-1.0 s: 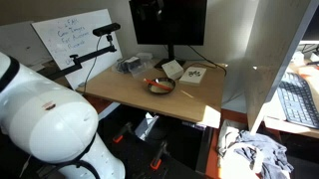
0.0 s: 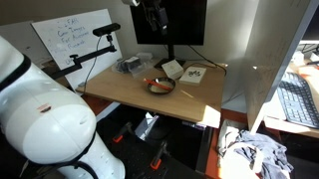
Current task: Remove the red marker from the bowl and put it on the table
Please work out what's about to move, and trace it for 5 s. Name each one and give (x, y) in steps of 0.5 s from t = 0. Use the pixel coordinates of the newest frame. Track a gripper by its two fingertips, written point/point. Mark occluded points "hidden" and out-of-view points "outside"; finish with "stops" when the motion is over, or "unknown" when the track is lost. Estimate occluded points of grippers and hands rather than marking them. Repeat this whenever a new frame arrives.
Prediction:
red marker: (158, 85) (158, 85) (158, 85) (158, 85) (158, 85) (158, 84) (162, 78) (166, 72) (177, 83) (182, 92) (183, 93)
gripper: (165, 34)/(156, 30) (167, 47)/(164, 41) (159, 67)/(161, 60) (156, 78)/(162, 73) (157, 84)/(163, 79) (157, 87)/(161, 83) (162, 86)/(162, 86) (166, 75)/(167, 74) (177, 85)/(178, 85) (181, 95)/(182, 95) (184, 92)/(185, 93)

